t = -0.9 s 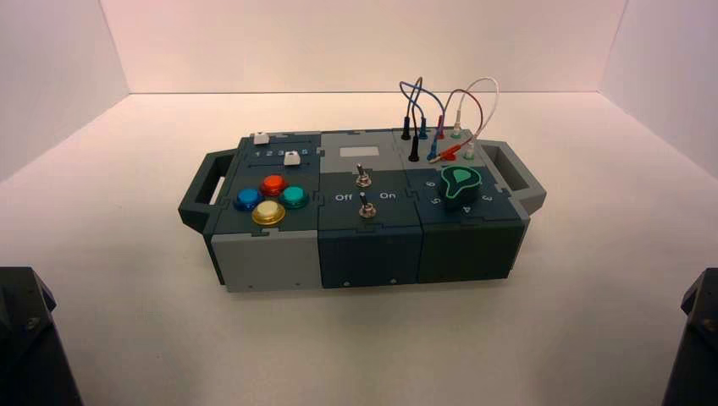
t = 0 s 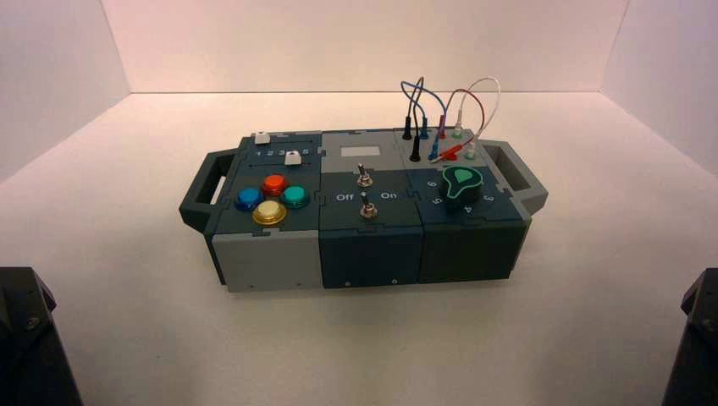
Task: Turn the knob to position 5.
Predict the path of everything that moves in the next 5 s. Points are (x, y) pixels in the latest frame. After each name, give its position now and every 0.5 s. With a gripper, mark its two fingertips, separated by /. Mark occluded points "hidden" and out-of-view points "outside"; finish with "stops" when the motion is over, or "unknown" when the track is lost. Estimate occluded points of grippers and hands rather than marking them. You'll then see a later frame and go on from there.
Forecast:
left gripper: outside outside (226, 33)/(230, 33) (240, 59)/(245, 59) (248, 66)/(253, 66) (252, 72)/(256, 72) (253, 78)/(258, 78) (254, 84)/(259, 84) stops
right gripper: outside outside (624, 27)/(628, 28) (617, 73)/(623, 74) (583, 127)/(588, 129) (550, 159)/(555, 160) (518, 176)/(524, 177) (486, 193)/(492, 193) (469, 204)/(475, 204) (462, 205)/(468, 205) (457, 203)/(463, 203)

